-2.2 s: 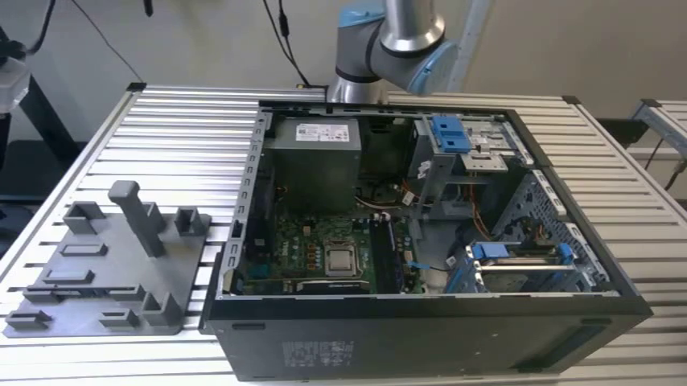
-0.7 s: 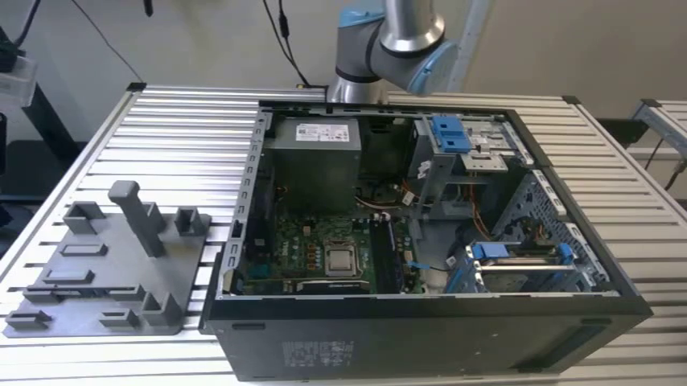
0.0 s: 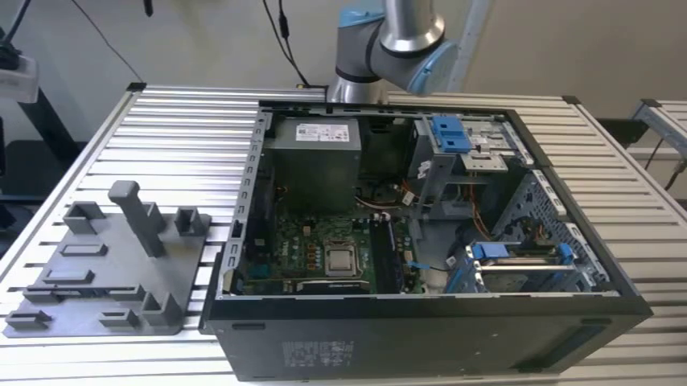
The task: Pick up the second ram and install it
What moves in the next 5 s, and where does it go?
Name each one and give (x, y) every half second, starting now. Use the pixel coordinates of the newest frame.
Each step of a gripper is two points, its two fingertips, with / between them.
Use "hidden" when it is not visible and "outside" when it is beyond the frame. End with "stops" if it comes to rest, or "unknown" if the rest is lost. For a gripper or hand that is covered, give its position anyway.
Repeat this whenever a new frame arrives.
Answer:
gripper: (4, 232)/(4, 232) (5, 232)/(5, 233) (5, 232)/(4, 233) (11, 224)/outside (14, 220)/outside (16, 223)/outside (20, 227)/(1, 252) (26, 228)/(9, 253) (33, 226)/(17, 250) (37, 227)/(21, 250) (39, 228)/(24, 252)

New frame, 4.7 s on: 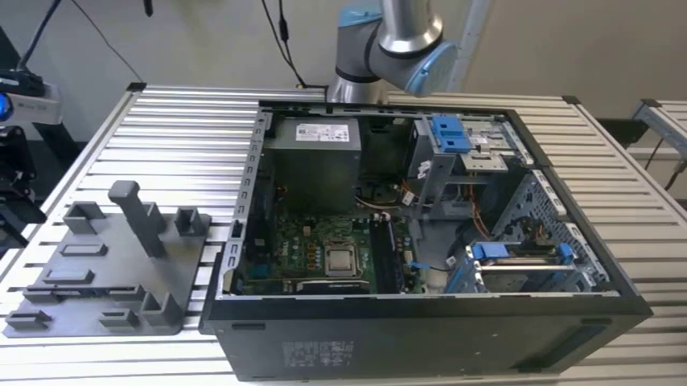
gripper: (38, 228)/(23, 251) (39, 229)/(24, 252) (40, 231)/(26, 255) (43, 235)/(30, 258) (47, 239)/(34, 263) (52, 244)/(39, 267) (56, 248)/(44, 271) (60, 252)/(48, 275) (63, 256)/(52, 279) (66, 258)/(55, 281) (69, 262)/(58, 284)

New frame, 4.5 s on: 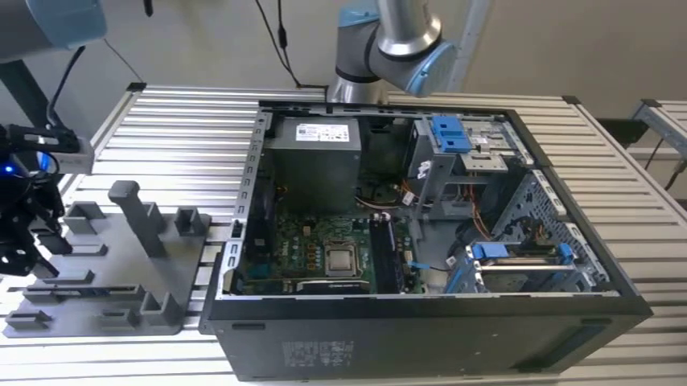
gripper: (66, 258)/(55, 281) (69, 262)/(58, 284) (73, 265)/(63, 288) (78, 269)/(68, 291) (84, 274)/(74, 296) (85, 280)/(76, 303) (88, 284)/(78, 306) (90, 287)/(81, 309) stops

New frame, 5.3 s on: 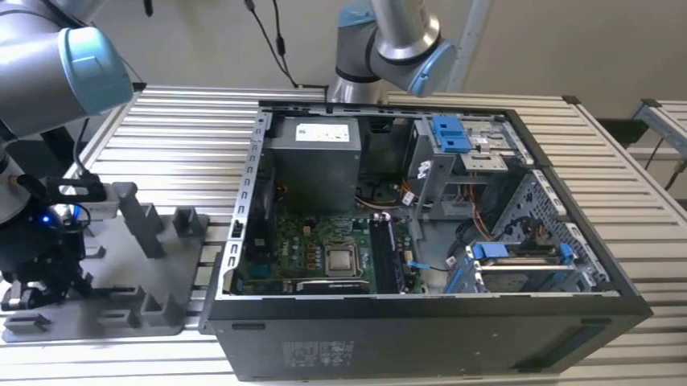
RAM stick: (82, 295) (82, 295) (82, 295) (81, 294) (79, 290) (76, 286) (73, 282) (71, 280) (69, 279) (67, 277) (64, 274)
gripper: (88, 294)/(84, 305) (87, 298)/(85, 301) (87, 298)/(86, 301) (87, 298)/(86, 301) (84, 295)/(83, 298) (79, 291)/(78, 294) (75, 287)/(74, 290) (73, 285)/(71, 288) (72, 283)/(70, 286) (70, 282)/(69, 285) (67, 279)/(66, 282)

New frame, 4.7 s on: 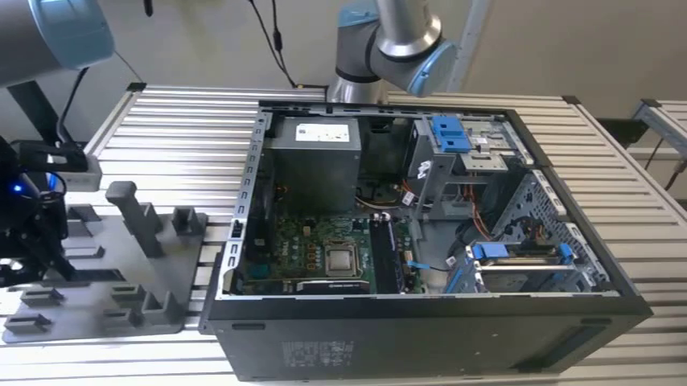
RAM stick: (67, 277) (62, 272) (58, 266) (54, 261) (49, 256) (45, 251) (38, 244) (30, 237) (23, 229) (17, 220) (11, 212)
gripper: (69, 281)/(68, 284) (66, 278)/(64, 281) (61, 273)/(59, 276) (55, 268)/(54, 271) (51, 263)/(49, 266) (45, 258)/(43, 261) (39, 252)/(37, 255) (31, 245)/(29, 248) (23, 236)/(21, 239) (14, 228)/(12, 231) (5, 219)/(3, 223)

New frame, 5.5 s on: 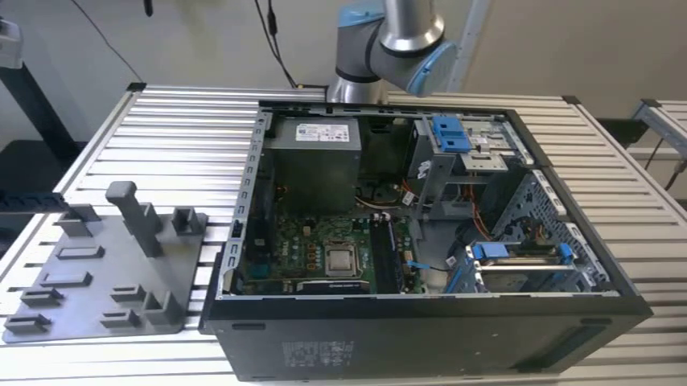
RAM stick: (4, 203) (2, 194) (1, 186) (0, 178) (0, 176) (0, 176) (2, 176) (6, 176) (13, 176) (23, 176) (29, 176)
gripper: outside outside outside outside outside outside outside outside outside (10, 181)/(7, 184) (22, 181)/(20, 184)

